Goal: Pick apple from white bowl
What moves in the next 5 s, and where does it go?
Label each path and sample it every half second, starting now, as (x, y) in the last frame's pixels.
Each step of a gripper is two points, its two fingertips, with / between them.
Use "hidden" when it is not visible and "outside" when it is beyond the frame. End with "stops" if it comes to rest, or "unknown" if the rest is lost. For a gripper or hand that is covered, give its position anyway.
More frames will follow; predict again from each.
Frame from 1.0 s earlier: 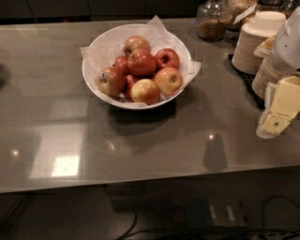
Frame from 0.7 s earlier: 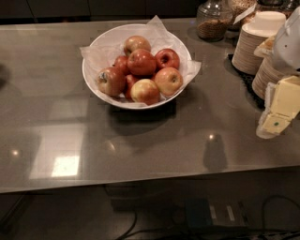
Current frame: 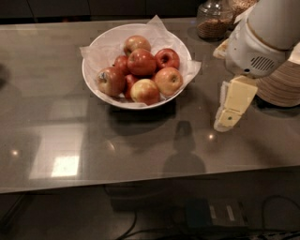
robot gripper with cream fingers: (219, 128)/(216, 54) (197, 119)/(195, 47) (192, 114)/(193, 43) (176, 95)/(185, 26) (162, 78)/(175, 23) (153, 72)/(164, 28) (149, 72)/(158, 32) (144, 71)/(149, 39) (140, 74)/(143, 43) (136, 76)/(139, 46) (136, 76)/(139, 46)

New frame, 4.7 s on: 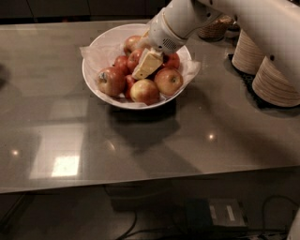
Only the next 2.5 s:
red apple: (141, 62) (142, 61) (143, 59) (144, 53) (143, 32) (146, 40)
robot gripper with cream fingers: (135, 76)/(138, 47) (136, 76)/(140, 46) (137, 75)/(141, 45) (137, 68)/(142, 40) (135, 50)/(141, 23) (140, 57)/(146, 28)

